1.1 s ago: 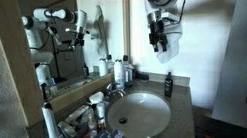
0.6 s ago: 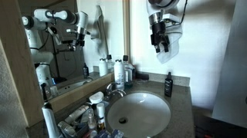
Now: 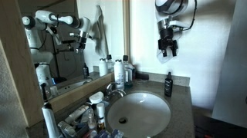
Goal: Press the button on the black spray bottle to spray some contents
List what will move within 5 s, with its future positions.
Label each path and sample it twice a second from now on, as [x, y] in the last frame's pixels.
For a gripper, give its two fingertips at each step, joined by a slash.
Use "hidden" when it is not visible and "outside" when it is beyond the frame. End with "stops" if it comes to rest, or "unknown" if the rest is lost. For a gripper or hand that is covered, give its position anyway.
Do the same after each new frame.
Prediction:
gripper: [174, 56]/[165, 57] [176, 60]/[167, 61] [174, 64]/[170, 64] [172, 68]/[171, 68] [172, 71]/[172, 71] [171, 71]/[171, 71] [171, 71]/[170, 72] [170, 72]/[170, 72] [170, 72]/[170, 72] [171, 73]/[170, 73] [171, 74]/[171, 74]

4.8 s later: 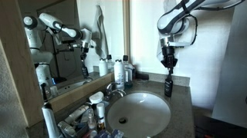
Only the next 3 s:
gripper: [171, 74]/[171, 74] [172, 74]/[172, 74] [172, 74]/[172, 74] [172, 72]/[171, 72] [171, 66]/[171, 66] [168, 58]/[165, 59] [167, 53]/[160, 55]

